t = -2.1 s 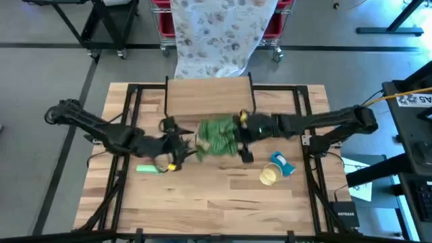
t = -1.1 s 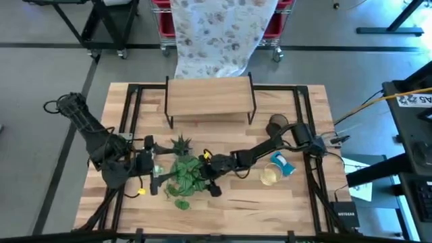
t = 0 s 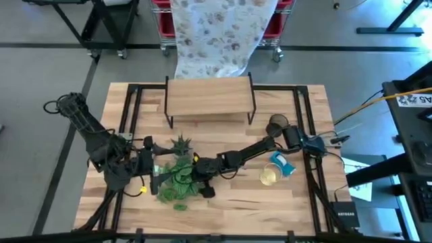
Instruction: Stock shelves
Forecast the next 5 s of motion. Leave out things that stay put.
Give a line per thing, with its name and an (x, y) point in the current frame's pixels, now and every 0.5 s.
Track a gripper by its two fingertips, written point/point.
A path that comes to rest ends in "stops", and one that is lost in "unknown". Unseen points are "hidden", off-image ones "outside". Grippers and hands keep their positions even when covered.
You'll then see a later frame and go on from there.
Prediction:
left gripper: (175, 151)/(175, 173) (163, 132)/(173, 144) (169, 125)/(174, 133) (173, 120)/(174, 124) (174, 117)/(176, 121) (175, 115)/(177, 119) (171, 118)/(174, 123) (165, 117)/(169, 128) (159, 117)/(163, 132) (154, 112)/(159, 125) (152, 111)/(157, 124)
right gripper: (179, 169)/(182, 180) (214, 151)/(216, 155) (213, 151)/(216, 153) (213, 151)/(217, 151) (216, 149)/(219, 149) (218, 147)/(222, 147) (232, 137)/(235, 138) (255, 124)/(257, 128) (274, 113)/(269, 133) (281, 112)/(278, 130) (283, 117)/(281, 136)

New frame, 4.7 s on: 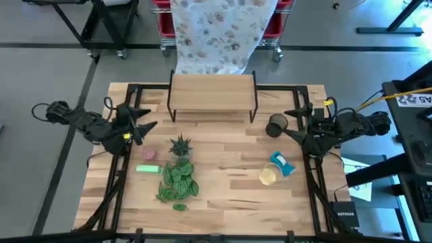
left gripper: (151, 111)/(158, 122) (153, 112)/(156, 125) (157, 114)/(158, 129) (164, 120)/(164, 133) (167, 123)/(168, 136) stops
right gripper: (284, 112)/(282, 129) (282, 121)/(280, 141) (277, 124)/(275, 144) (269, 123)/(269, 141) (266, 122)/(265, 139) (265, 123)/(264, 138) stops

